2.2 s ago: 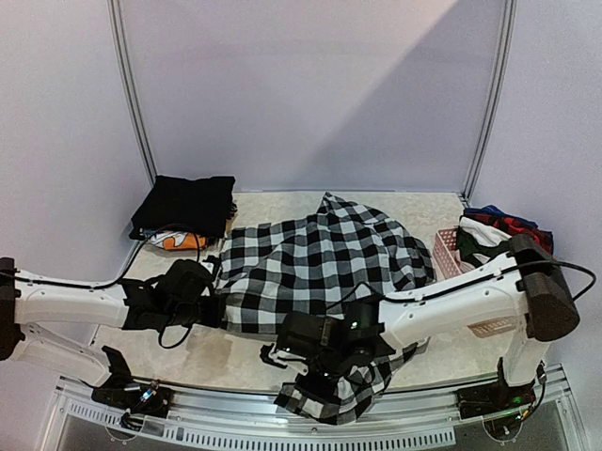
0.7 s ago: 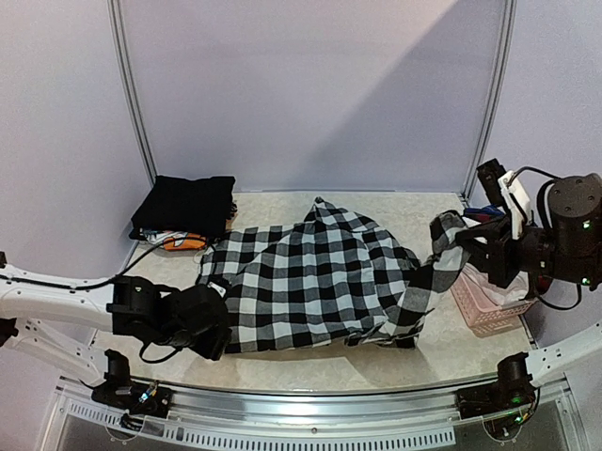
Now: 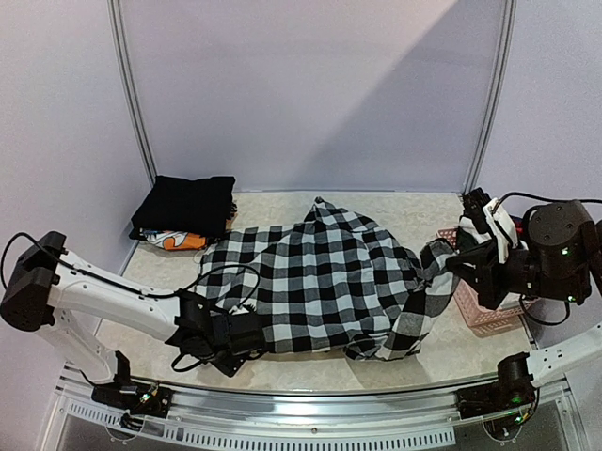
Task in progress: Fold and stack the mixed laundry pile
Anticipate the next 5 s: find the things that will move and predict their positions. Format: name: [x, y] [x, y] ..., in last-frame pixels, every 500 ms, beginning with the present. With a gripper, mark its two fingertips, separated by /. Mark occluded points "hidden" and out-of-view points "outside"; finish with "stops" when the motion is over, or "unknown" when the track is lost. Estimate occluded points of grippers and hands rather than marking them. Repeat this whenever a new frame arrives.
black and white checkered shirt: [322, 288] [324, 284] [329, 273] [326, 277] [323, 282] [323, 279] [325, 281] [328, 280] [329, 277] [328, 270] [325, 267]
robot's left gripper: [214, 341]/[237, 360] [234, 347]/[234, 347] [233, 316]/[233, 316] [230, 353]/[237, 361] [206, 349]/[232, 377] [207, 353]/[223, 375] [218, 353]/[218, 353] [209, 308]/[209, 308] [210, 302]/[210, 302] [203, 305]/[203, 305] [196, 308]/[196, 308]
robot's right gripper: [445, 265]/[446, 263] [456, 264]/[458, 262] [483, 212]/[485, 211] [452, 252]/[454, 251] [491, 230]/[493, 229] [514, 209]/[515, 208] [508, 219]/[509, 218] [457, 232]/[459, 230] [448, 189]/[450, 187] [400, 164]/[402, 163] [352, 127]/[354, 125]

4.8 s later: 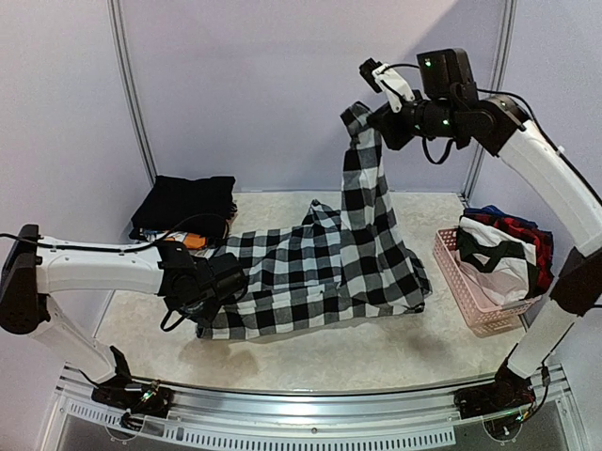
black and white checkered shirt: [327, 264] [320, 270] [319, 270] [317, 273] [314, 277] [313, 278] [312, 278] [312, 278] [312, 278] [313, 278] [321, 280]
robot's left gripper: [197, 308]/[197, 308] [199, 308]/[199, 308] [172, 286]/[209, 300] [199, 290]/[224, 297] [214, 310]/[232, 316] [197, 307]/[220, 313] [185, 296]/[211, 300] [178, 293]/[204, 296] [183, 294]/[205, 296] [221, 307]/[239, 311] [241, 314]/[257, 318]
robot's right gripper: [369, 122]/[371, 120] [340, 162]/[341, 160] [341, 167]/[342, 166] [340, 178]/[342, 178] [311, 218]/[313, 218] [262, 271]/[264, 271] [240, 284]/[242, 284] [213, 295]/[227, 295] [214, 299]/[233, 294] [336, 286]/[349, 284] [377, 305]/[388, 303]

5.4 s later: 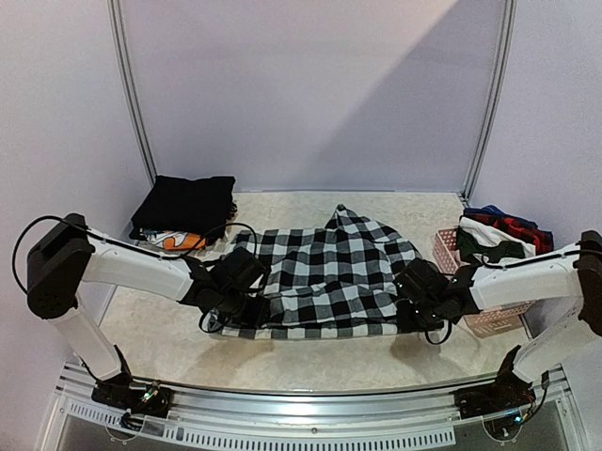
black and white checkered shirt: [327, 282] [327, 284] [327, 284] [327, 284] [327, 284] [329, 291] [328, 325] stops
robot's left gripper: [254, 312]/[269, 317] [233, 293]/[259, 303] [257, 245]/[286, 256] [281, 201]/[303, 199] [265, 241]/[286, 242] [248, 287]/[269, 288] [232, 316]/[254, 321] [214, 261]/[241, 265] [224, 254]/[250, 257] [232, 256]/[254, 257] [248, 256]/[251, 256]
robot's right gripper: [399, 321]/[411, 321] [385, 295]/[403, 294] [355, 213]/[385, 214] [345, 203]/[369, 207] [339, 229]/[357, 233] [352, 246]/[368, 249] [358, 279]/[375, 280] [380, 259]/[404, 260] [405, 276]/[429, 277] [401, 283]/[420, 284] [397, 278]/[417, 281]

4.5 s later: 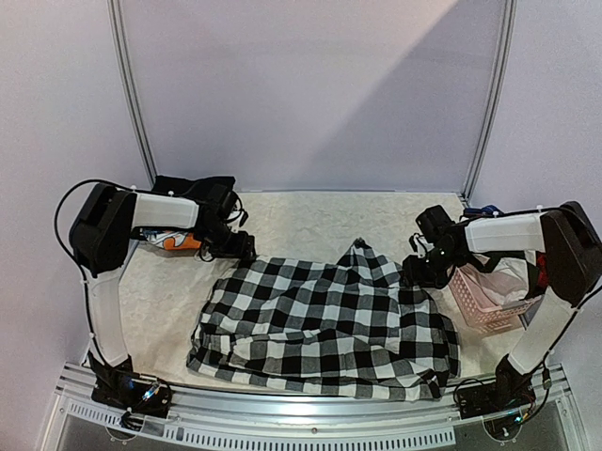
robot's left gripper: [233, 256]/[254, 257] [249, 256]/[251, 256] [251, 256]/[251, 256] [251, 257]/[251, 257] [249, 258]/[249, 258] [242, 243]/[242, 243] [238, 259]/[239, 259] [237, 267]/[237, 267] [238, 268]/[238, 268] [239, 268]/[239, 268] [241, 264]/[241, 264]
robot's right gripper: [401, 283]/[419, 284] [397, 277]/[418, 279] [382, 250]/[398, 255] [364, 245]/[371, 248] [368, 242]/[368, 242] [384, 212]/[385, 212] [335, 281]/[346, 277] [353, 251]/[384, 248] [368, 269]/[399, 269] [369, 270]/[380, 270] [377, 215]/[378, 215]

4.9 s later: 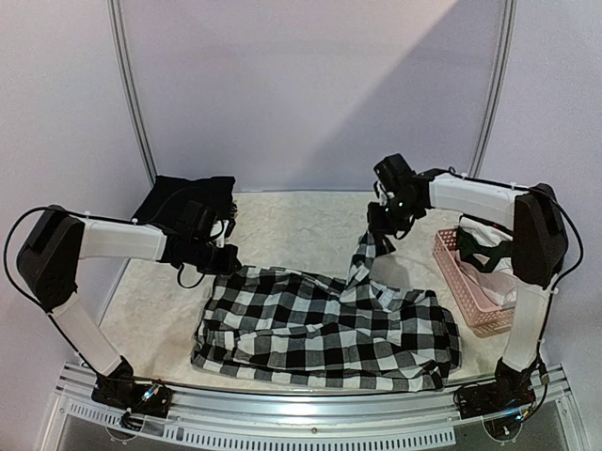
black and white checkered shirt: [325, 329] [327, 320] [329, 314] [329, 310] [329, 313] [327, 319] [326, 325] [325, 329] stops
robot's left gripper: [240, 267]/[240, 267] [245, 249]/[245, 249] [243, 243]/[244, 243] [245, 238]/[245, 238] [240, 250]/[240, 250] [237, 253]/[237, 253] [229, 261]/[229, 261] [213, 262]/[225, 262] [223, 255]/[237, 257] [263, 280]/[273, 283] [244, 296]/[253, 299]
robot's right gripper: [375, 228]/[376, 228] [390, 178]/[391, 178] [389, 177]/[390, 177] [388, 158]/[389, 158] [383, 172]/[383, 172] [382, 196]/[383, 196] [378, 231]/[379, 230] [382, 248]/[382, 248] [380, 276]/[383, 275] [394, 299]/[397, 297] [395, 300]/[398, 299]

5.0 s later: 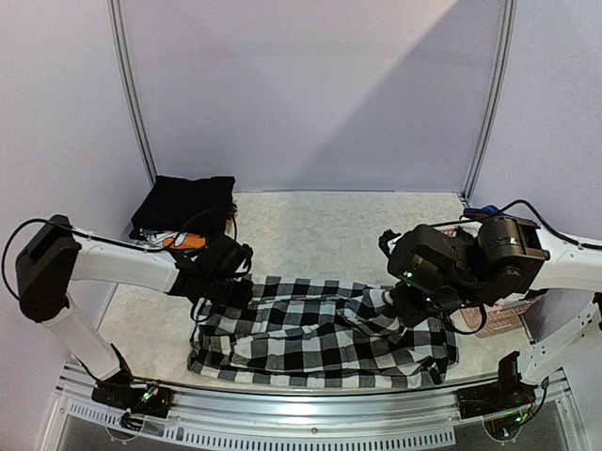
robot's left gripper: [242, 294]/[252, 297] [239, 289]/[249, 291] [230, 293]/[242, 296] [232, 291]/[242, 293] [232, 291]/[242, 292] [233, 291]/[242, 293] [232, 294]/[241, 295] [230, 296]/[240, 298] [220, 284]/[244, 288] [238, 270]/[264, 274] [263, 280]/[288, 280]
robot's right gripper: [394, 300]/[398, 298] [397, 284]/[406, 279] [398, 306]/[432, 303] [389, 299]/[412, 311] [384, 305]/[399, 312] [385, 286]/[386, 286] [321, 259]/[322, 259] [308, 311]/[313, 304] [315, 320]/[332, 301] [355, 304]/[379, 295] [363, 310]/[387, 303]

